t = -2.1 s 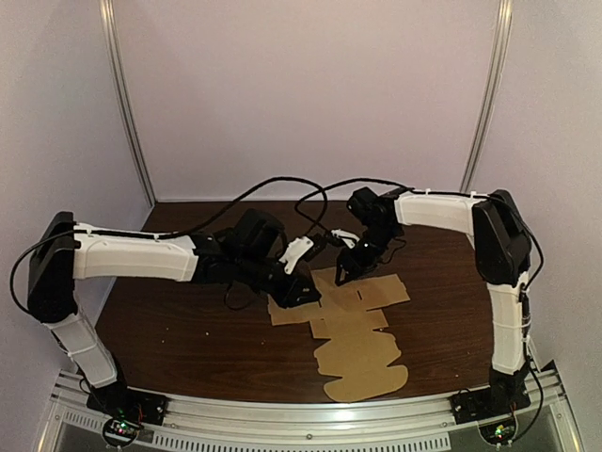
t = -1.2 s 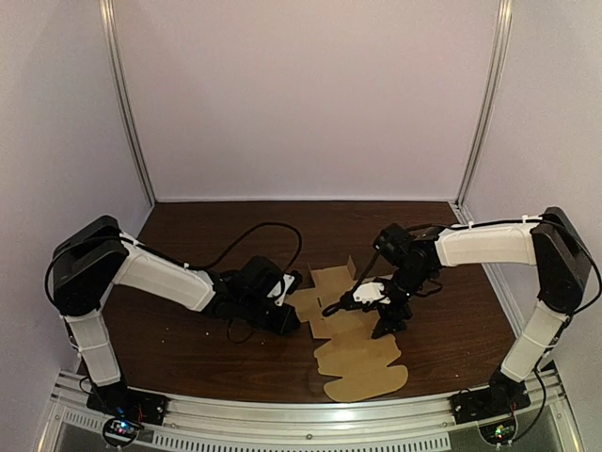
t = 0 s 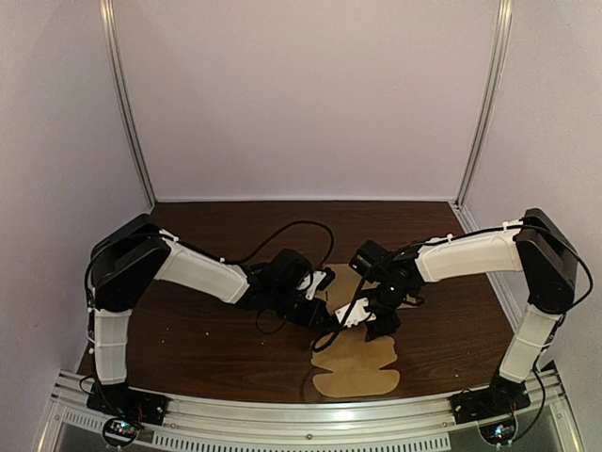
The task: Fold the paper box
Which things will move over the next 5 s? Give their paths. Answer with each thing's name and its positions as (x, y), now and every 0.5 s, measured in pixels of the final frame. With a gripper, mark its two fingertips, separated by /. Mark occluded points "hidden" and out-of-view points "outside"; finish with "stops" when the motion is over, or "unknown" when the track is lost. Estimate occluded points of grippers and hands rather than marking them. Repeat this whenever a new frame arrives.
brown cardboard box blank: (354, 327) (356, 325) (359, 324) (362, 323) (357, 324) (351, 326) (348, 327) (346, 327) (344, 327) (344, 328) (338, 323)
left gripper: (333, 331)/(335, 326) (340, 329)/(341, 324) (344, 322)/(346, 317) (348, 315)/(351, 310) (345, 318)/(348, 314) (341, 322)/(344, 318) (337, 323)/(340, 319) (335, 324)/(337, 320) (333, 324)/(336, 320) (332, 325)/(335, 321) (323, 309)/(326, 305)
right gripper: (365, 340)/(370, 341) (366, 341)/(371, 342) (367, 340)/(372, 341) (373, 337)/(377, 338) (388, 335)/(394, 337) (391, 340)/(396, 342) (386, 338)/(391, 340) (379, 331)/(385, 333) (383, 315)/(388, 318) (398, 283)/(402, 287) (393, 270)/(396, 274)

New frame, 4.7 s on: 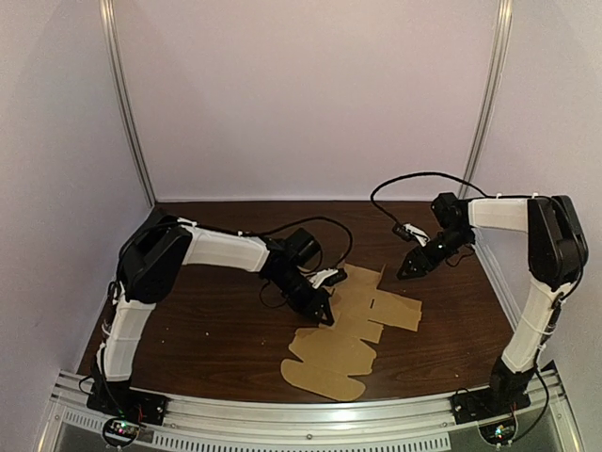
brown cardboard box blank: (343, 329) (335, 321) (335, 321) (335, 321) (331, 318) (319, 310) (320, 297) (326, 289) stops
left gripper: (331, 326)/(334, 322) (319, 302)/(323, 298) (319, 253)/(323, 250) (333, 272)/(336, 268) (331, 267)/(334, 263) (316, 255)/(320, 251) (297, 247)/(302, 244) (290, 242)/(295, 239) stops
right gripper: (397, 275)/(400, 280) (391, 268)/(394, 271) (394, 262)/(397, 266) (394, 265)/(397, 269) (394, 265)/(397, 268) (395, 259)/(398, 263) (382, 264)/(385, 268) (369, 270)/(373, 275) (358, 281)/(360, 286) (351, 283)/(354, 287) (352, 286)/(355, 290)

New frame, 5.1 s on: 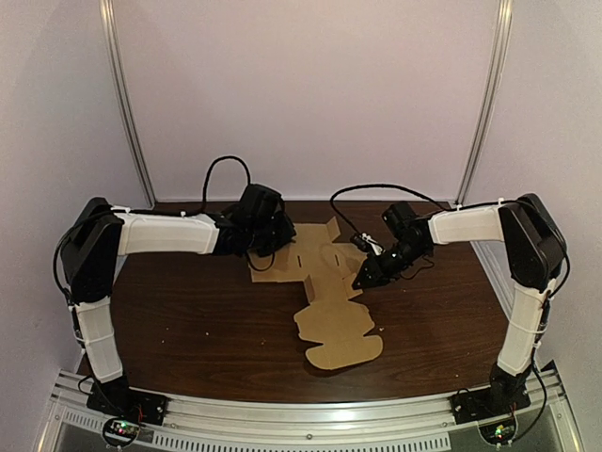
brown cardboard box blank: (326, 292) (334, 297) (344, 310) (340, 314) (335, 317) (332, 319) stops
left gripper: (287, 244)/(293, 241) (279, 264)/(296, 256) (306, 270)/(313, 264) (312, 278)/(317, 273) (317, 285)/(322, 281) (319, 292)/(323, 288) (322, 301)/(325, 296) (324, 307)/(326, 302) (324, 308)/(326, 303) (324, 308)/(326, 303) (303, 310)/(305, 306)
right gripper: (352, 286)/(355, 290) (362, 282)/(365, 285) (368, 294)/(370, 297) (362, 298)/(365, 301) (356, 301)/(360, 304) (353, 304)/(357, 308) (349, 301)/(353, 304) (345, 301)/(349, 303) (341, 307)/(345, 310) (337, 313)/(341, 316) (337, 314)/(340, 317)

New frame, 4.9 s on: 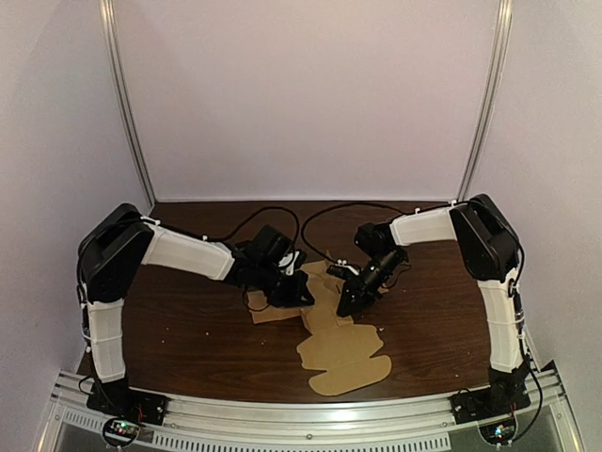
left gripper: (312, 305)/(314, 301) (279, 321)/(282, 316) (304, 323)/(307, 318) (313, 325)/(316, 320) (315, 325)/(318, 320) (322, 322)/(325, 317) (305, 282)/(308, 278) (268, 280)/(271, 271) (264, 291)/(268, 284) (246, 306)/(249, 299) (242, 313)/(246, 306)
right gripper: (337, 314)/(340, 316) (337, 314)/(340, 317) (337, 315)/(340, 317) (342, 315)/(346, 317) (341, 314)/(345, 317) (341, 314)/(345, 316) (340, 296)/(349, 301) (361, 209)/(364, 215) (349, 240)/(353, 243) (331, 257)/(336, 259) (334, 261)/(337, 263)

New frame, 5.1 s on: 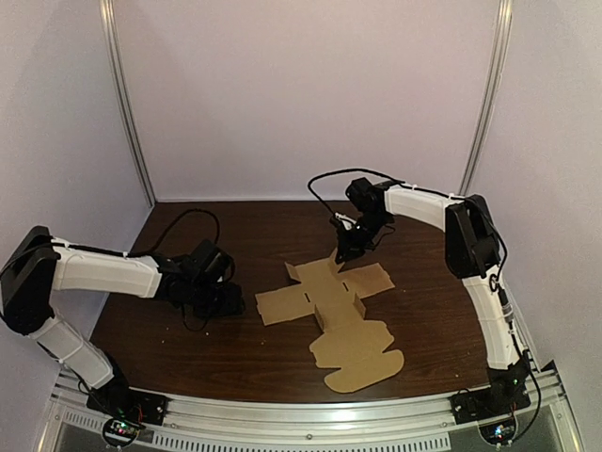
brown cardboard box blank: (339, 321) (335, 307) (340, 311) (338, 312) (331, 316) (323, 316) (314, 317) (309, 321) stops
left gripper: (242, 314)/(245, 307) (268, 302)/(272, 294) (274, 298)/(276, 293) (277, 294)/(279, 290) (279, 286)/(280, 282) (274, 284)/(275, 279) (269, 282)/(271, 277) (265, 284)/(268, 280) (264, 292)/(267, 287) (267, 291)/(269, 286) (271, 287)/(273, 283)
right gripper: (335, 261)/(338, 264) (337, 242)/(340, 244) (341, 247)/(344, 249) (344, 235)/(347, 238) (346, 226)/(349, 230) (344, 238)/(348, 241) (342, 250)/(346, 253) (339, 260)/(343, 263) (334, 269)/(339, 272) (330, 271)/(339, 275) (326, 270)/(342, 274)

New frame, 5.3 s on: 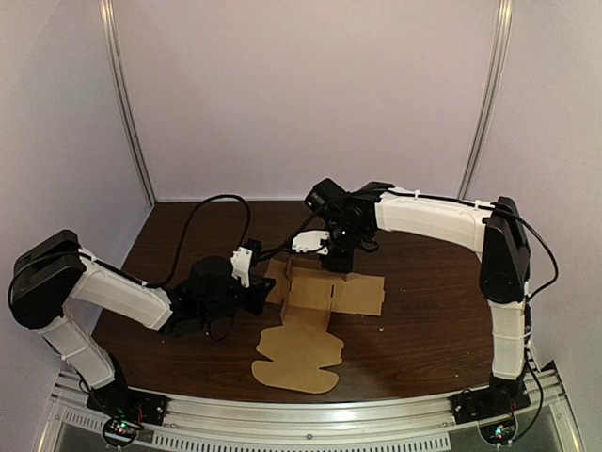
brown cardboard box blank: (309, 323) (308, 323) (309, 326) (308, 331) (303, 328) (302, 325) (304, 321) (309, 313) (314, 305) (313, 288) (309, 265)
left gripper: (274, 285)/(276, 281) (272, 284)/(274, 279) (269, 286)/(272, 282) (266, 290)/(269, 285) (260, 289)/(263, 283) (259, 289)/(262, 283) (261, 289)/(264, 283) (264, 289)/(267, 284) (267, 289)/(269, 284) (260, 281)/(263, 276) (245, 266)/(248, 260)
right gripper: (324, 269)/(343, 274) (320, 269)/(341, 275) (316, 271)/(338, 275) (315, 274)/(334, 276) (321, 273)/(331, 275) (324, 271)/(330, 273) (323, 270)/(329, 272) (315, 273)/(320, 275) (306, 276)/(311, 279) (301, 266)/(306, 269) (299, 246)/(304, 249)

